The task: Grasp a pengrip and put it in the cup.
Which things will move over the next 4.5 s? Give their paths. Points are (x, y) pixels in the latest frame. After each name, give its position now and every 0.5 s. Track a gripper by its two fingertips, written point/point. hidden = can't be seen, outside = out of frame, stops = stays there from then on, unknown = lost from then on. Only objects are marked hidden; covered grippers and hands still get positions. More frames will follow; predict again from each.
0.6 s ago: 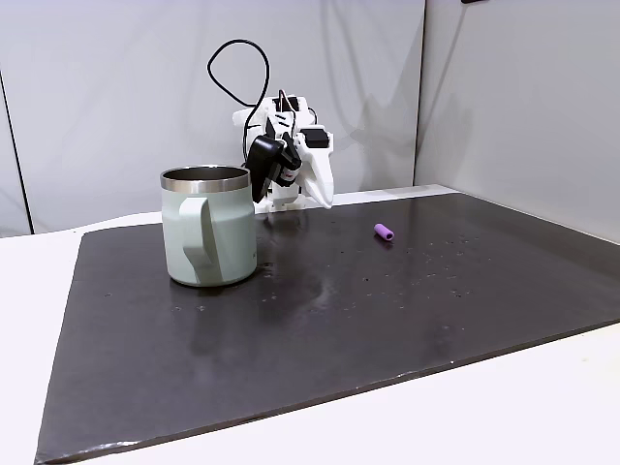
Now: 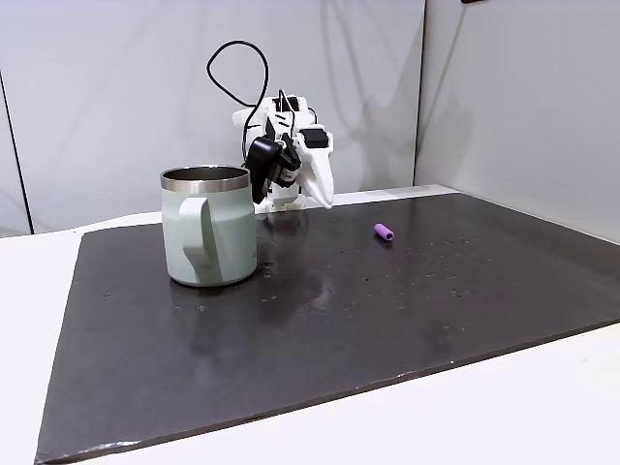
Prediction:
purple pen grip: (384, 232) (384, 232) (384, 232) (384, 232) (383, 232) (380, 231) (355, 209) (289, 152) (233, 126) (213, 134)
white robot gripper: (326, 207)/(330, 205) (343, 194)/(347, 192) (359, 186)/(367, 184) (367, 216)/(394, 210) (366, 233)/(394, 230) (373, 234)/(387, 230) (349, 213)/(360, 208) (283, 153)/(296, 150) (229, 127)/(240, 128) (207, 134)/(220, 136)

